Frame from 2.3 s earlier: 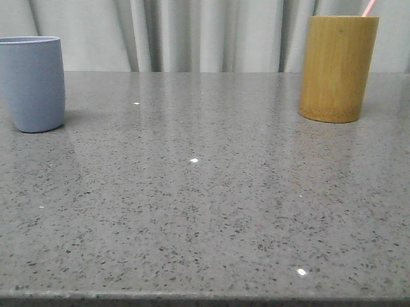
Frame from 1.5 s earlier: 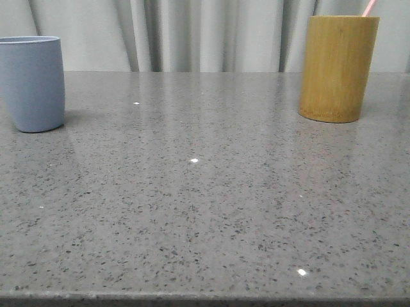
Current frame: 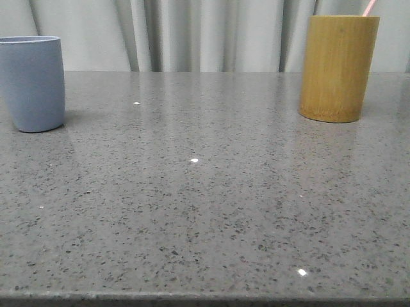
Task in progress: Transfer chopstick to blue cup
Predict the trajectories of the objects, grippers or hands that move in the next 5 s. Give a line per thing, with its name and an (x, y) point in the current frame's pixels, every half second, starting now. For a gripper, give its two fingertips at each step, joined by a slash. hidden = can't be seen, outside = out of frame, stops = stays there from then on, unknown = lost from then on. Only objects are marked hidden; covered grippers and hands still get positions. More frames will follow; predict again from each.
blue cup: (32, 83) (32, 83) (32, 83) (31, 82) (30, 81) (83, 56) (148, 41) (184, 75) (186, 80) stops
black gripper: outside outside outside outside (0, 50)/(6, 46) outside outside (153, 44)/(167, 41) (149, 49)/(177, 46) (140, 48)/(191, 46) outside

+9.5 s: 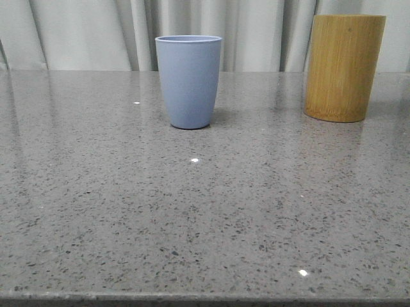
pink chopstick: hidden (194, 19) (192, 26) (191, 33) stops

